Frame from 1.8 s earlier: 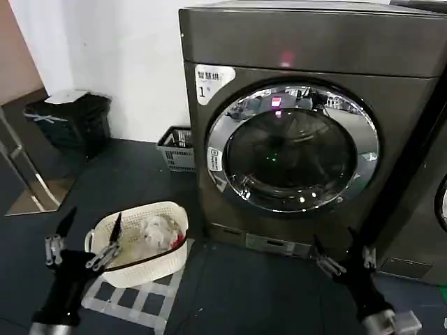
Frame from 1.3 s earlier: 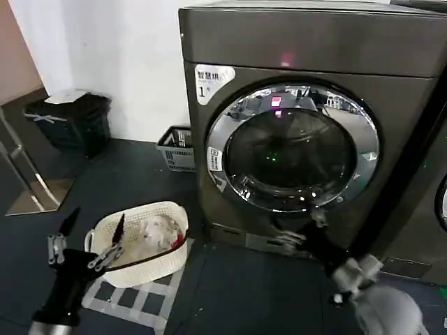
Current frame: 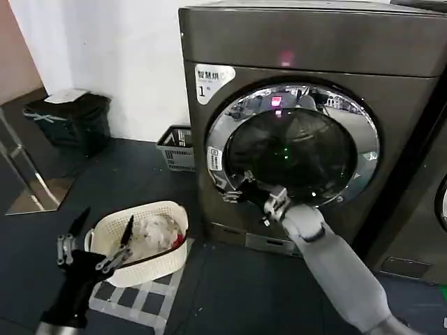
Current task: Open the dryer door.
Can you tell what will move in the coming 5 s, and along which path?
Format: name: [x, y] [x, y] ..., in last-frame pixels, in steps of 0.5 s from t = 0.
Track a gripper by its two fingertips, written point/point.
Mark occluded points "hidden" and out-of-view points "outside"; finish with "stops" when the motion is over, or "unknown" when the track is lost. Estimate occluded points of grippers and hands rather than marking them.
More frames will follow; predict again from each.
round glass dryer door: [293, 149] [292, 155] [290, 161] [293, 171] [297, 182] [301, 189] [302, 191] [309, 199] [337, 216] [383, 233] [411, 234]
left gripper: [90, 207]/[133, 214] [96, 199]/[134, 207] [102, 192]/[135, 199] [128, 190]/[155, 200] [160, 193]/[182, 205] [194, 194]/[212, 210] [225, 192]/[239, 212] [257, 204]/[269, 229] [287, 220]/[301, 253] [317, 229]/[333, 261] [352, 230]/[367, 265]
right gripper: [213, 184]/[233, 168] [209, 198]/[226, 175] [205, 211]/[219, 182] [216, 239]/[229, 202] [234, 266]/[240, 227] [263, 280]/[262, 241] [308, 264]/[314, 231] [370, 240]/[382, 211] outside outside outside

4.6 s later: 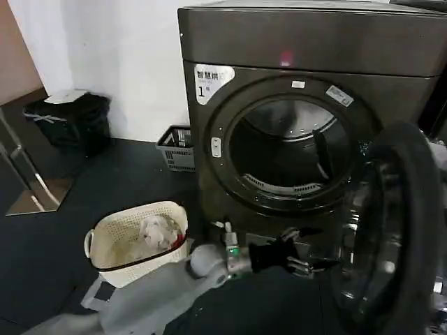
round glass dryer door: [393, 236] [416, 234] [427, 232] [431, 229] [436, 227] stops
left gripper: [323, 230]/[339, 262] [359, 230]/[374, 266] [385, 233]/[402, 269] [387, 228]/[405, 263] [390, 223]/[409, 257] [393, 213]/[419, 248] [383, 205]/[415, 241] [319, 213]/[341, 247] [255, 221]/[266, 254] [197, 227]/[200, 259] [165, 226]/[169, 258]

